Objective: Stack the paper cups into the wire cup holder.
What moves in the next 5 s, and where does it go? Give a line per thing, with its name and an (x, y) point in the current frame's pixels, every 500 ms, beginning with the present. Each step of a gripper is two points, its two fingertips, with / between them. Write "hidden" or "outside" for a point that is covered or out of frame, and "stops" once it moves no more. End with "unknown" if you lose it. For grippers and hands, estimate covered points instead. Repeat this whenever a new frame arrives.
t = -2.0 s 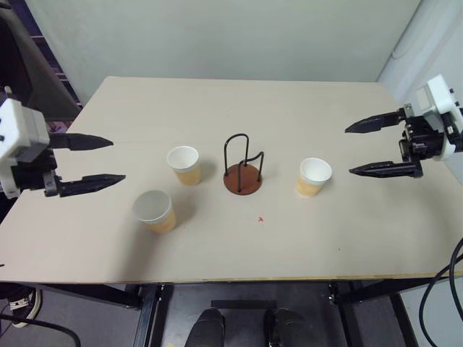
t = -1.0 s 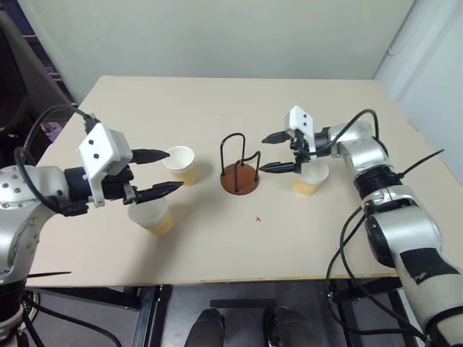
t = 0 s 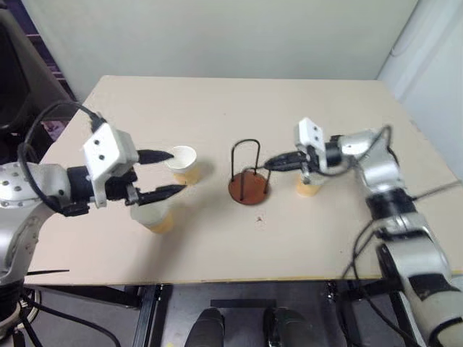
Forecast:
wire cup holder with wooden base: (249, 176) (255, 206) stops
white and orange paper cup: (310, 177) (310, 177) (310, 177) (310, 177) (309, 175) (296, 167) (273, 175) (259, 203) stops
white and orange paper cup: (152, 213) (152, 213) (152, 213) (152, 213) (152, 213) (152, 213) (152, 213) (152, 213) (152, 213) (154, 212) (176, 190)
left gripper: (174, 155)/(187, 186) (195, 185)/(202, 216) (191, 180)/(198, 211) (180, 167)/(190, 199) (172, 169)/(182, 202) (166, 170)/(177, 201) (157, 169)/(168, 199) (150, 175)/(160, 204) (146, 200)/(147, 230) (155, 214)/(153, 237) (173, 196)/(179, 205)
right gripper: (265, 163)/(263, 167) (269, 195)/(271, 202) (280, 190)/(284, 207) (309, 167)/(315, 197) (309, 168)/(309, 187) (304, 169)/(298, 180) (287, 162)/(286, 185) (270, 160)/(283, 201) (284, 140)/(290, 179) (285, 142)/(291, 182) (303, 149)/(311, 190)

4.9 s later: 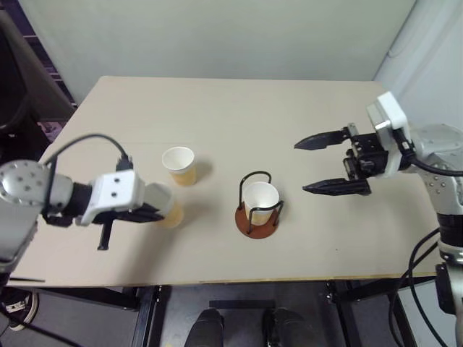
white and orange paper cup: (259, 203) (263, 203) (269, 205) stops
white and orange paper cup: (161, 205) (239, 131) (260, 169) (268, 184) (270, 201) stops
white and orange paper cup: (181, 166) (187, 167) (187, 167) (187, 167) (187, 167) (190, 168) (187, 168) (209, 129) (258, 149) (267, 174) (270, 192)
left gripper: (161, 211)/(165, 218) (222, 137)/(234, 153) (254, 175)/(258, 186) (268, 184)/(263, 195) (253, 134)/(250, 160) (191, 151)/(192, 172) (186, 167)/(186, 179) (202, 134)/(210, 144) (247, 153)/(254, 165) (258, 178)/(261, 189) (269, 182)/(255, 207)
right gripper: (294, 147)/(302, 188) (341, 160)/(344, 197) (361, 158)/(360, 194) (363, 156)/(358, 193) (356, 147)/(352, 186) (331, 150)/(329, 188) (332, 157)/(329, 194) (339, 157)/(336, 195) (360, 158)/(355, 197) (366, 160)/(359, 200) (364, 160)/(357, 200)

